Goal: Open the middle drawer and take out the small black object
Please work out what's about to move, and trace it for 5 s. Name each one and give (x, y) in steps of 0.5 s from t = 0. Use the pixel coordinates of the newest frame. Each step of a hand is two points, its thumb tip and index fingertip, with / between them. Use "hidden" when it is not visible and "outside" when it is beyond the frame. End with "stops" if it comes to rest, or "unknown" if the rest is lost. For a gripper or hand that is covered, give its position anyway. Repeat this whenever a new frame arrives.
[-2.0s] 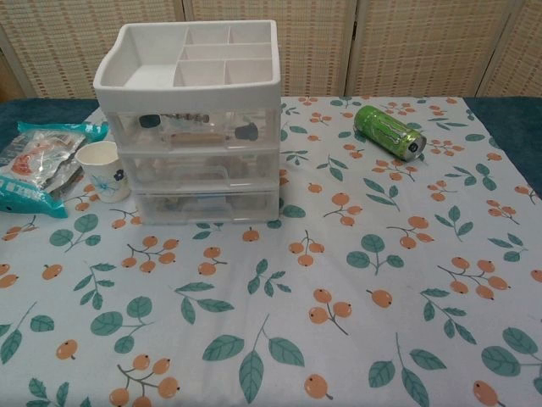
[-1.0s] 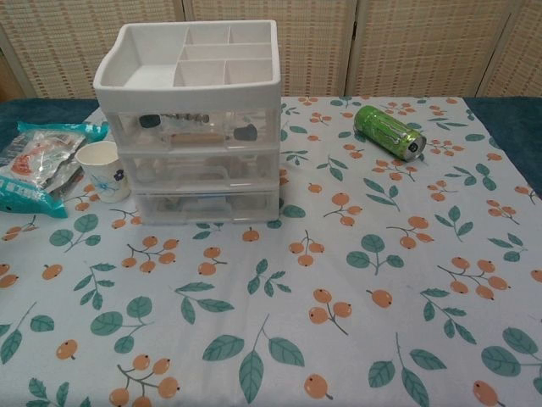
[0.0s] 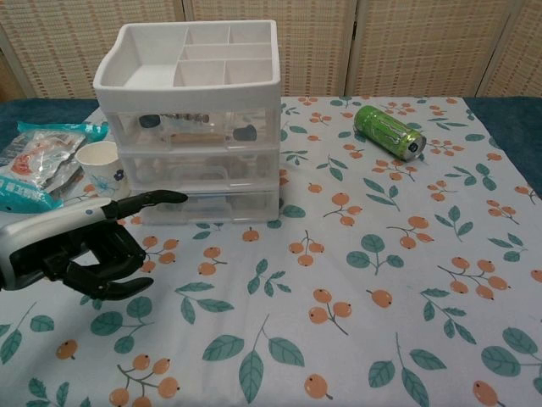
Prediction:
small black knob: (246, 133) (246, 133) (246, 133) (246, 133) (246, 132) (246, 133) (246, 134) (246, 136) (248, 141) (249, 144) (246, 148)
clear plastic drawer: (202, 153) (202, 153) (202, 153) (202, 153) (202, 152) (202, 152) (202, 153) (205, 155) (204, 160) (203, 164) (202, 165)
silver and black robot hand: (152, 281)/(185, 198) (189, 266)/(212, 195) (204, 246)/(215, 183) (215, 237)/(221, 180) (219, 228)/(224, 179) (216, 226)/(223, 179) (217, 229)/(221, 182) (220, 228)/(228, 188) (213, 237)/(224, 191) (201, 252)/(216, 191) (173, 225)/(202, 156)

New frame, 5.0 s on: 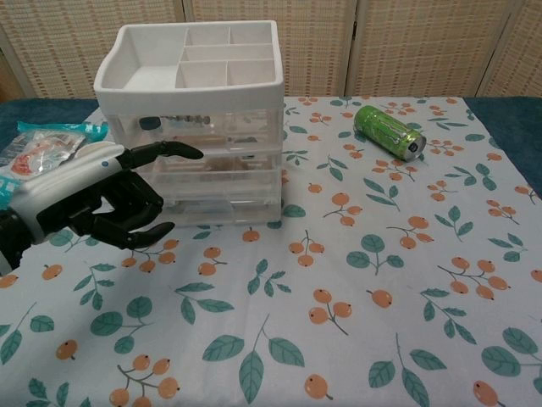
small black knob: (246, 148) (245, 148) (237, 162) (229, 178) (229, 192) (229, 194) (229, 194) (227, 195) (227, 193) (228, 195) (223, 199)
clear plastic drawer: (202, 165) (202, 165) (201, 179) (197, 194) (190, 213) (189, 215) stops
silver and black robot hand: (173, 225)/(202, 156) (171, 230)/(202, 161) (171, 235)/(204, 187) (161, 243)/(197, 207) (145, 259)/(188, 219) (140, 235)/(190, 181) (155, 183)/(185, 161) (164, 191)/(212, 173) (169, 197)/(226, 178) (176, 203)/(229, 187) (168, 210)/(221, 199)

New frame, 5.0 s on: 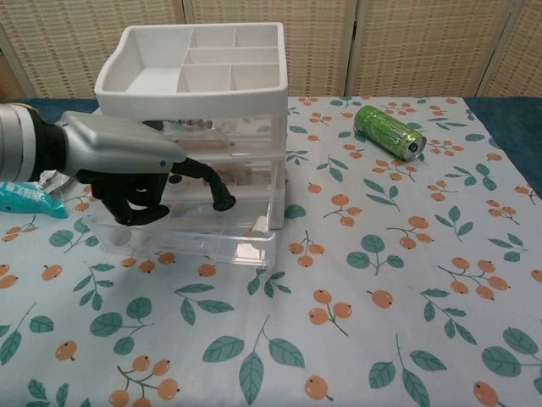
small black knob: (223, 199) (212, 195) (210, 198) (208, 199) (208, 199) (207, 200) (205, 201) stops
silver and black robot hand: (168, 210)/(221, 199) (159, 204)/(209, 197) (169, 198)/(224, 174) (166, 211)/(213, 202) (163, 205)/(213, 195) (169, 207)/(221, 186) (171, 211)/(221, 191) (172, 215)/(218, 197) (177, 214)/(216, 195) (177, 213)/(216, 191) (177, 215)/(214, 195)

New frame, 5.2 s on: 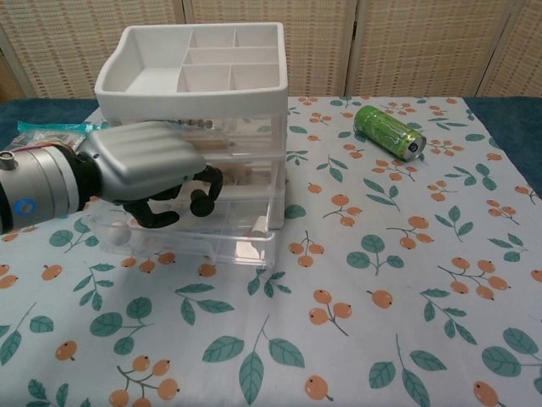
small black knob: (202, 203) (203, 203) (202, 203) (201, 201) (200, 200) (196, 194) (193, 193) (185, 241) (180, 292) (200, 318) (205, 332)
silver and black robot hand: (178, 216)/(212, 199) (180, 212)/(214, 197) (186, 213)/(213, 200) (189, 211)/(212, 200) (190, 209)/(211, 200) (186, 205)/(207, 195) (182, 205)/(207, 193) (173, 251)/(200, 241) (162, 294)/(193, 285) (161, 292)/(204, 278) (156, 263)/(199, 241)

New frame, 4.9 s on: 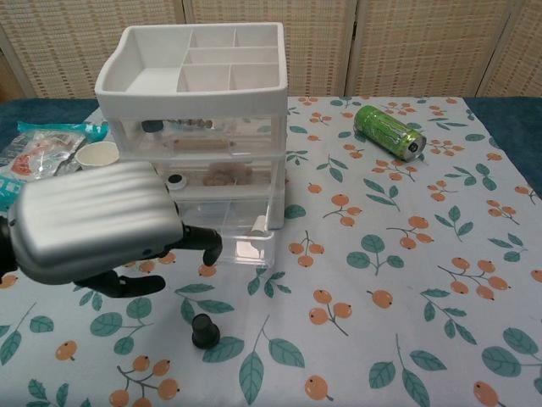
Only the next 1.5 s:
silver and black robot hand: (163, 282)/(208, 263) (94, 198)/(130, 168) (25, 160)/(54, 125) outside

